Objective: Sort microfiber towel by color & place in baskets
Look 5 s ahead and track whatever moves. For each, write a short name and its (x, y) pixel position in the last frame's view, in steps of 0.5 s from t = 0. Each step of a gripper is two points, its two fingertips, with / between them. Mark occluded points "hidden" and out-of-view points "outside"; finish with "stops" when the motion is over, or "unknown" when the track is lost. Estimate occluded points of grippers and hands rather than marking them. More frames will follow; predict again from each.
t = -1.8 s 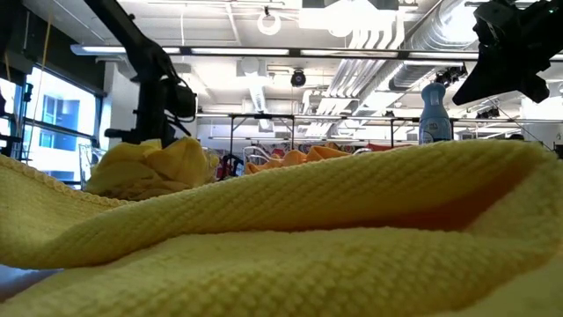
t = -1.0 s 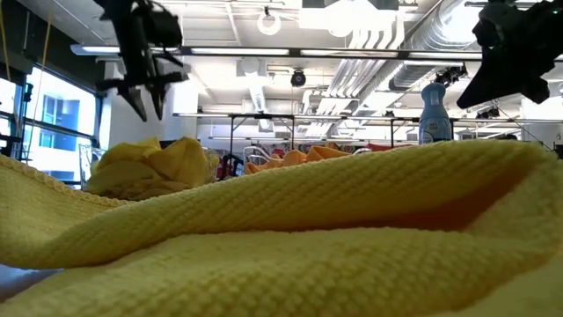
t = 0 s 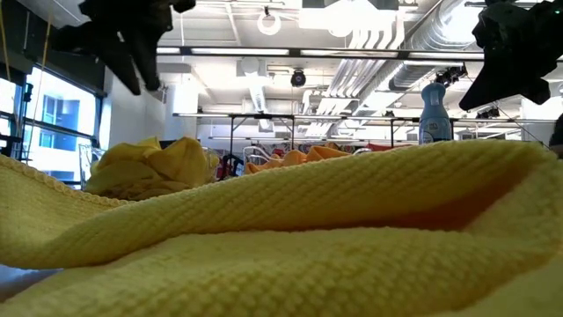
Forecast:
yellow microfiber towel: hidden hidden hidden hidden hidden hidden (431, 135) (371, 73) (362, 81) (257, 100) (176, 112)
left gripper: (138, 95)/(154, 90) (107, 100)/(118, 93) (78, 103)/(88, 99) (70, 92)/(79, 88) (116, 67)/(121, 52) (194, 51)/(199, 24) (275, 41)/(285, 15) (344, 46)/(359, 32) (342, 48)/(350, 40) (250, 74)/(256, 71) (177, 89)/(182, 88)
right gripper: (459, 105)/(464, 110) (431, 70)/(437, 77) outside outside outside outside (436, 121)/(442, 126) (377, 38)/(383, 47) (366, 44)/(372, 52) (364, 68)/(370, 79) (364, 74)/(372, 86)

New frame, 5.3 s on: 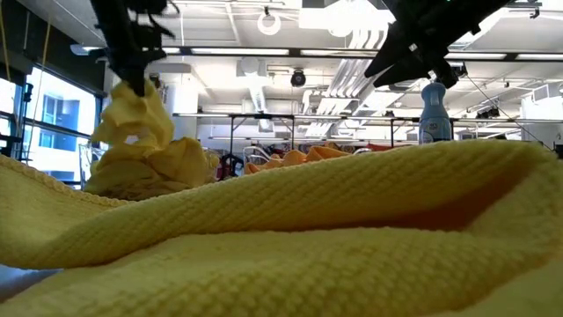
yellow microfiber towel: (134, 119) (130, 137) (129, 145) (130, 142) (130, 146) (129, 150) (130, 152) (131, 154) (130, 152) stops
left gripper: (139, 96)/(143, 95) (144, 134)/(151, 133) (144, 144)/(156, 144) (139, 129)/(156, 130) (139, 137)/(156, 138) (138, 146)/(155, 145) (143, 156)/(159, 155) (150, 167)/(165, 165) (151, 146)/(165, 144) (146, 117)/(161, 113) (76, 100)/(101, 95)
right gripper: (364, 75)/(374, 86) (364, 75)/(374, 86) (365, 76)/(374, 87) (366, 79)/(376, 91) (369, 86)/(379, 97) (372, 92)/(382, 103) stops

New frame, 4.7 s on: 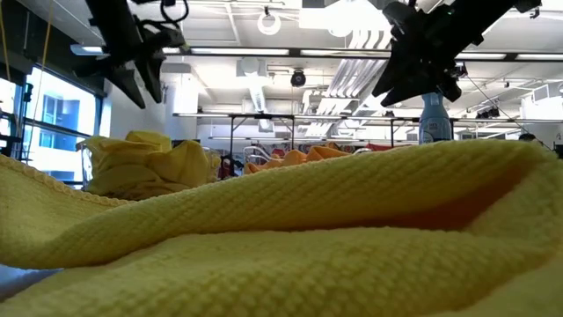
orange microfiber towel: hidden hidden hidden hidden hidden hidden (231, 82) (222, 83) (259, 97) (285, 115) (281, 135)
left gripper: (143, 108)/(159, 103) (32, 95)/(62, 89) outside outside outside outside (220, 59)/(225, 53) (220, 49)/(229, 39) (217, 46)/(222, 34) (207, 52)/(209, 39) (194, 65)/(198, 52)
right gripper: (373, 95)/(381, 105) (374, 95)/(381, 105) (379, 100)/(385, 109) (380, 100)/(386, 110) (337, 80)/(345, 92) (294, 59)/(304, 73) (252, 38)/(263, 55) (222, 55)/(238, 62) (257, 75)/(264, 75) (281, 100)/(288, 99) (279, 128)/(286, 128)

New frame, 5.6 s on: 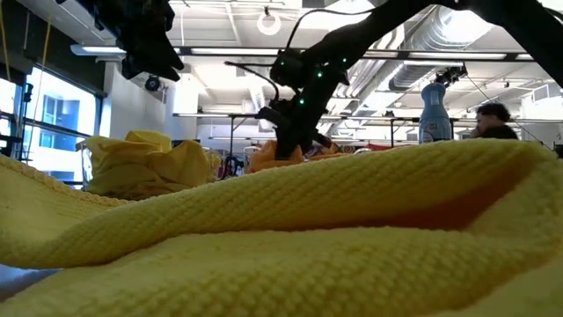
orange microfiber towel: (277, 160) (285, 136) (293, 135) (287, 133) (281, 135) (279, 143) (282, 147) (284, 159) stops
left gripper: (178, 80)/(184, 68) (179, 78)/(183, 65) (179, 77)/(183, 64) (179, 77)/(183, 64) (179, 77)/(183, 64) (179, 77)/(183, 64) (181, 77)/(185, 63) (184, 74)/(187, 60) (182, 78)/(187, 66) (184, 65)/(191, 53) (226, 70)/(235, 55)
right gripper: (276, 162)/(284, 162) (278, 131)/(285, 129) (284, 126)/(291, 125) (278, 120)/(285, 120) (277, 118)/(288, 118) (281, 120)/(296, 122) (278, 109)/(288, 114) (289, 160)/(298, 161) (286, 154)/(293, 156) (307, 115)/(318, 121) (362, 99)/(372, 106)

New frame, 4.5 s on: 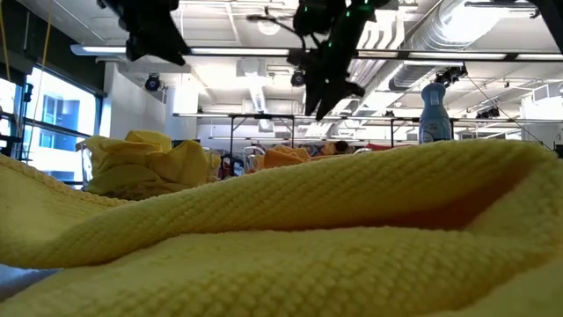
yellow microfiber towel: (290, 236) (290, 236) (290, 236) (272, 232) (218, 208) (200, 84) (180, 127) (173, 160) (173, 158) stops
left gripper: (184, 65)/(191, 53) (226, 70)/(235, 55) (267, 105)/(278, 100) (224, 198)/(249, 193) (187, 174)/(207, 170) (187, 65)/(196, 63) (182, 111)/(187, 110) (180, 160)/(186, 158) (180, 157)/(188, 155) (189, 125)/(196, 122) (218, 98)/(222, 94)
right gripper: (307, 115)/(318, 121) (362, 99)/(372, 106) (433, 83)/(441, 95) (465, 71)/(472, 87) (456, 70)/(464, 84) (432, 67)/(439, 80) (410, 75)/(421, 85) (394, 78)/(407, 88) (392, 81)/(406, 90) (403, 91)/(415, 97) (418, 128)/(424, 132)

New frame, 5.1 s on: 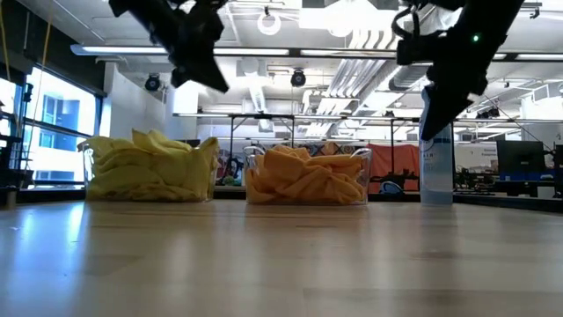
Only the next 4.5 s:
left gripper: (224, 92)/(229, 88) (249, 60)/(253, 55) (247, 49)/(251, 43) (245, 43)/(249, 37) (245, 44)/(249, 37) (245, 44)/(249, 37) (233, 55)/(236, 48) (217, 68)/(220, 61) (187, 73)/(189, 67) (146, 68)/(148, 61)
right gripper: (421, 137)/(426, 141) (404, 149)/(409, 153) (429, 121)/(433, 126) (442, 92)/(445, 97) (446, 76)/(448, 82) (456, 88)/(460, 94) (458, 91)/(462, 97) stops

